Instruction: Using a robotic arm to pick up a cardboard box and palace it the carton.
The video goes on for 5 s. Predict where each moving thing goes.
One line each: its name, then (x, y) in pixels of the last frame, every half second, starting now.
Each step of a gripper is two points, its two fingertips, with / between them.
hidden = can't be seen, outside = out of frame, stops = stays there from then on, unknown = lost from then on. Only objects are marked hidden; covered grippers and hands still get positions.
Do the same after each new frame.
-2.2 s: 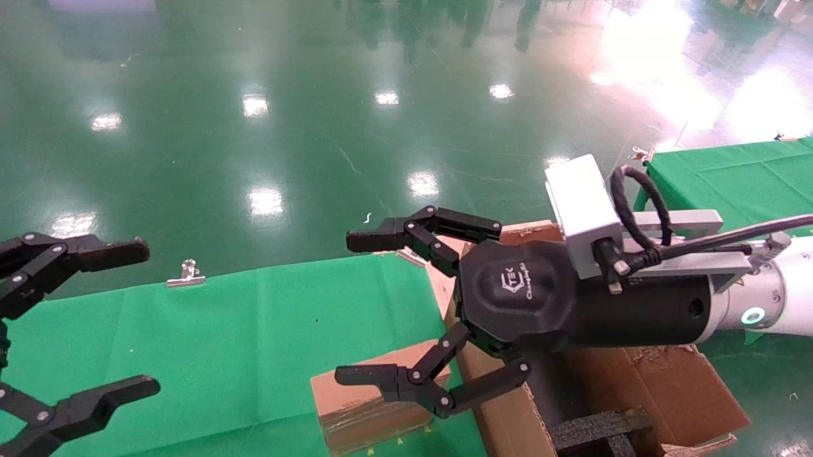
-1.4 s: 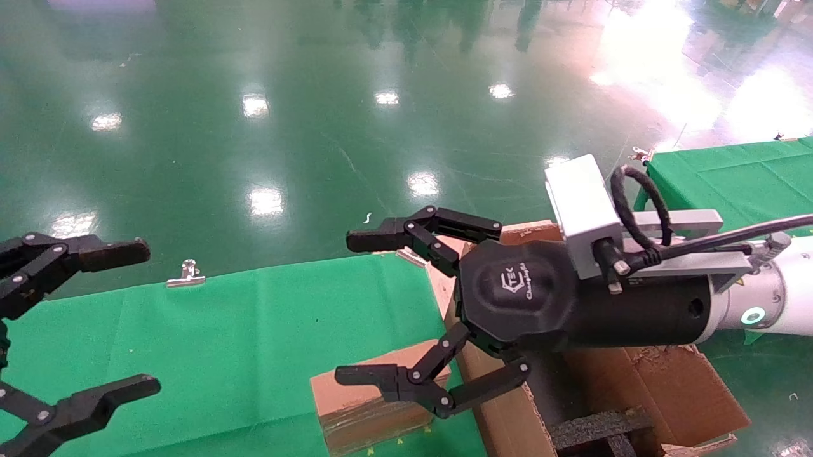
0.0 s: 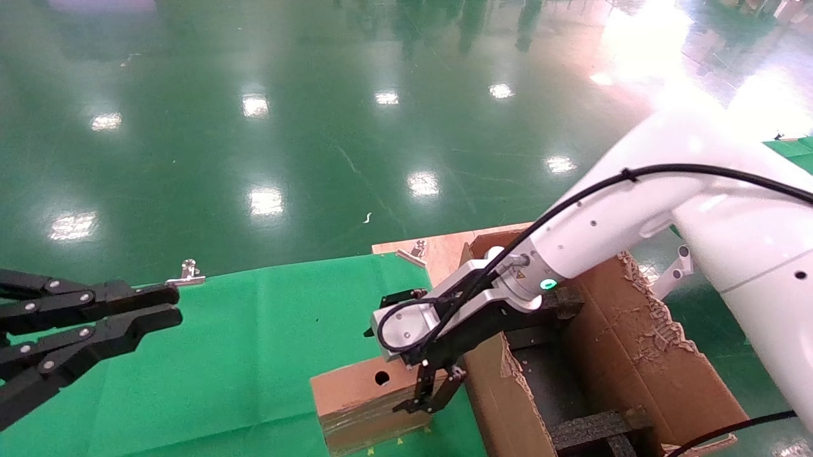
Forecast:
small cardboard box: (379, 397) (379, 397) (378, 397) (377, 394) (377, 367) (384, 239) (423, 187) (547, 197) (630, 255) (639, 277) (634, 287)
robot's left gripper: (78, 344)/(76, 319) (78, 335)/(78, 327) (77, 345)/(75, 317) (67, 375)/(62, 296) (48, 403)/(44, 281) (42, 411)/(38, 278) stops
robot's right gripper: (393, 401)/(371, 342) (400, 400)/(374, 345) (396, 399)/(373, 348) (389, 391)/(374, 358) (380, 353)/(371, 329) (390, 219)/(383, 193) (441, 172)/(437, 145) (566, 173)/(566, 148) (649, 234)/(649, 211) (656, 254)/(658, 233) (647, 262)/(657, 247)

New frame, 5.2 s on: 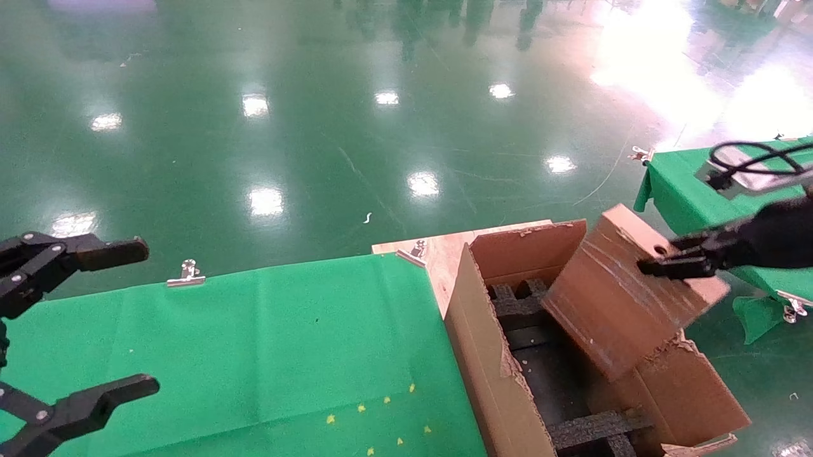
small cardboard box: (631, 291) (627, 310) (648, 316) (645, 322) (625, 331) (612, 339) (603, 348) (602, 353) (601, 354) (602, 354) (595, 361)
robot's right gripper: (649, 267)/(661, 255) (651, 277)/(665, 267) (668, 287)/(686, 280) (658, 295)/(676, 290) (632, 305)/(649, 300) (610, 317)/(626, 312) (597, 332)/(612, 327) (595, 346)/(605, 342) (593, 349)/(601, 345) (595, 343)/(610, 337) (594, 331)/(622, 319)

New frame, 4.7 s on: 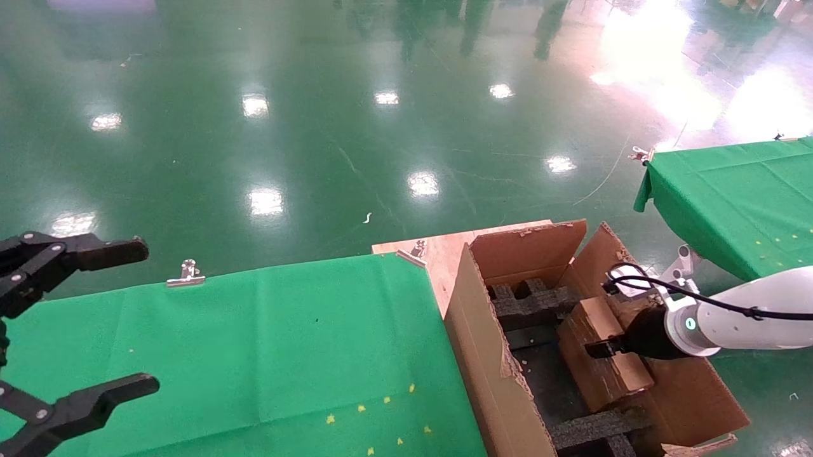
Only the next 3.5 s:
small cardboard box: (603, 354) (590, 366) stops
robot's right gripper: (596, 343)/(616, 335) (581, 306)/(614, 292) (524, 254)/(560, 233) (506, 257)/(541, 234) (460, 272)/(491, 242) (403, 297)/(428, 252) (358, 324)/(376, 258) (345, 353)/(354, 254)

